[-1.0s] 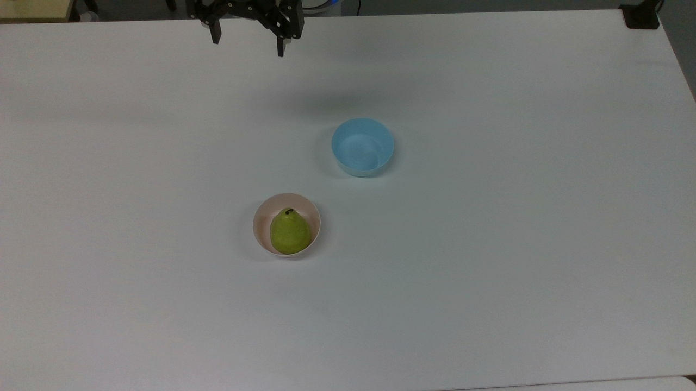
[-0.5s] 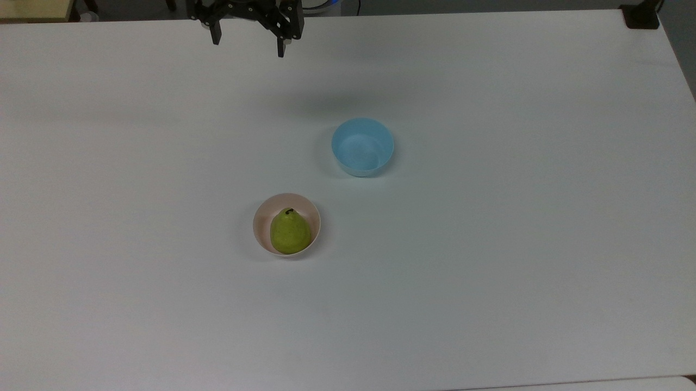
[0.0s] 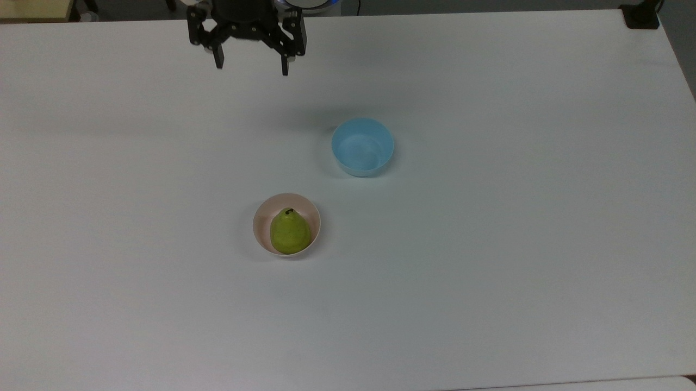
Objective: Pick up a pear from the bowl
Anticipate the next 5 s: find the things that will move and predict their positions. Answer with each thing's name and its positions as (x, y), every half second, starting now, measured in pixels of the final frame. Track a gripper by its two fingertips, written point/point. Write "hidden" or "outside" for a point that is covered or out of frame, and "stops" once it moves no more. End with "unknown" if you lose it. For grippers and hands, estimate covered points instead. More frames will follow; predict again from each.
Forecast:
green pear: (290, 231) (290, 231) (290, 231) (290, 231) (290, 231) (288, 232) (280, 215) (236, 192) (197, 212) (179, 230) (177, 236)
gripper: (223, 66)/(282, 72) (229, 143)/(285, 145) (246, 203)/(298, 202) (262, 217)/(312, 214) (267, 227)/(310, 224) (271, 230)/(304, 227) (261, 211)/(295, 210) (218, 184)/(254, 185) (180, 206)/(215, 208) (162, 227)/(196, 230) (149, 225)/(201, 230)

